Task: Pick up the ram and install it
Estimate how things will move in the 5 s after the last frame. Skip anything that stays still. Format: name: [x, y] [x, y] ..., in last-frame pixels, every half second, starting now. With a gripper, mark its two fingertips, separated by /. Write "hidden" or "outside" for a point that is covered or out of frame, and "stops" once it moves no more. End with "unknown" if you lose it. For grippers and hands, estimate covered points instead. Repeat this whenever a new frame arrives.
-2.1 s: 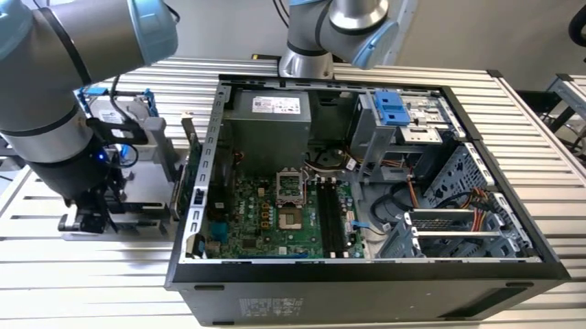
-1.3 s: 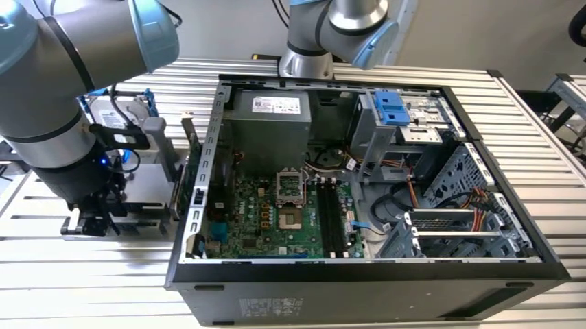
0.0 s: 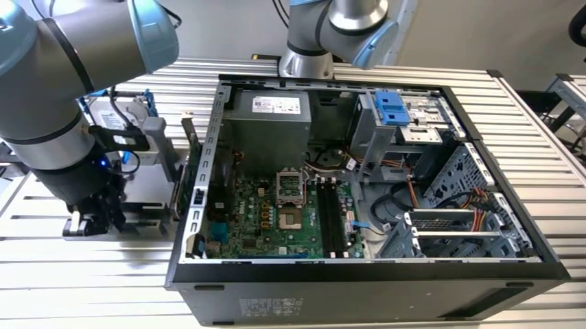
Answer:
RAM stick: [116, 224] [116, 224] [116, 224] [116, 224] [116, 224] [116, 224] [116, 224] [115, 222] [111, 219] [107, 215] [105, 212]
gripper: [122, 199]/[103, 246] [122, 199]/[103, 247] [122, 199]/[103, 247] [122, 199]/[103, 247] [116, 226]/[116, 226] [116, 226]/[116, 226] [115, 226]/[115, 226] [114, 224]/[114, 224] [110, 219]/[110, 219] [107, 215]/[107, 215] [106, 214]/[106, 214]

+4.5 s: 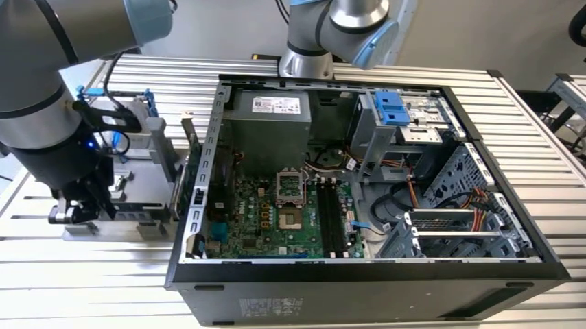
RAM stick: [107, 215] [105, 212] [103, 210] [101, 207] [98, 204] [96, 201] [93, 197] [90, 193] [87, 190] [83, 185] [79, 180]
gripper: [107, 215]/[107, 215] [106, 214]/[106, 214] [104, 211]/[104, 211] [101, 208]/[101, 208] [100, 205]/[100, 205] [96, 201]/[96, 201] [94, 197]/[94, 197] [91, 193]/[91, 193] [88, 189]/[88, 189] [84, 184]/[84, 184] [81, 179]/[81, 179]

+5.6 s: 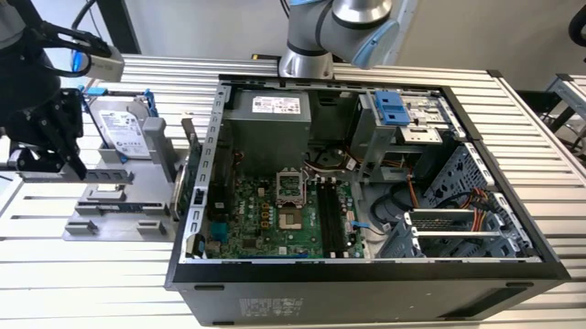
RAM stick: [75, 176] [71, 173] [67, 169] [65, 168] [64, 166] [62, 164] [60, 161] [57, 155] [54, 151] [52, 148] [50, 147]
gripper: [77, 174]/[77, 174] [74, 171]/[74, 171] [71, 167]/[71, 167] [69, 165]/[69, 165] [69, 165]/[69, 165] [68, 164]/[68, 164] [65, 158]/[65, 158] [61, 153]/[61, 153] [58, 149]/[58, 149] [55, 145]/[55, 145] [53, 142]/[53, 142]

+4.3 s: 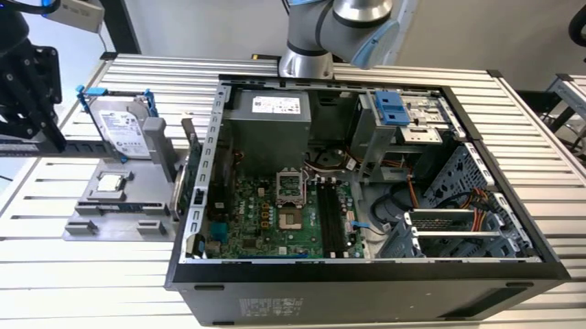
RAM stick: [52, 149] [51, 147] [50, 146] [51, 144] [62, 144] [72, 144] [82, 144] [92, 144] [102, 144] [111, 144] [121, 145]
gripper: [56, 147]/[56, 147] [53, 143]/[53, 143] [53, 142]/[53, 142] [54, 142]/[54, 142] [65, 142]/[65, 142] [77, 142]/[77, 142] [88, 143]/[88, 143] [98, 143]/[98, 143] [109, 143]/[109, 143] [117, 143]/[117, 143] [127, 143]/[127, 143]

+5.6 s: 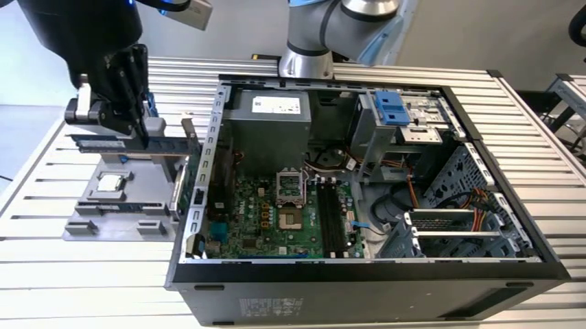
RAM stick: [133, 145] [143, 145] [153, 145] [163, 145] [172, 145] [179, 145] [189, 146] [199, 146] [211, 146] [223, 146] [235, 146]
gripper: [139, 144]/[139, 144] [149, 144]/[149, 144] [158, 144]/[158, 144] [167, 144]/[167, 144] [177, 144]/[177, 144] [186, 144]/[186, 144] [195, 145]/[195, 145] [203, 145]/[203, 145] [212, 145]/[212, 145] [225, 145]/[225, 145] [239, 145]/[239, 145]

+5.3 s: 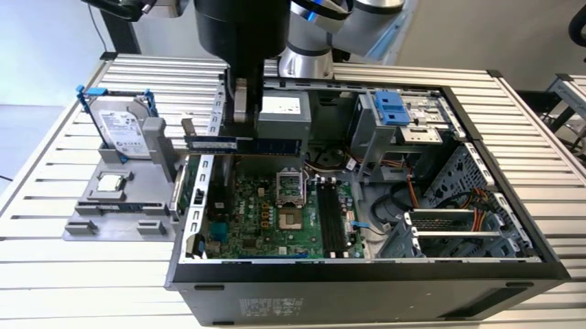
RAM stick: [243, 146] [251, 146] [259, 146] [268, 146] [274, 146] [277, 146] [280, 146] [288, 146] [296, 146] [303, 146] [309, 146]
gripper: [247, 146]/[247, 146] [258, 146]/[258, 146] [273, 146]/[273, 146] [277, 146]/[277, 146] [277, 146]/[277, 146] [278, 146]/[278, 146] [283, 146]/[283, 146] [292, 146]/[292, 146] [299, 146]/[299, 146] [306, 146]/[306, 146] [312, 146]/[312, 146]

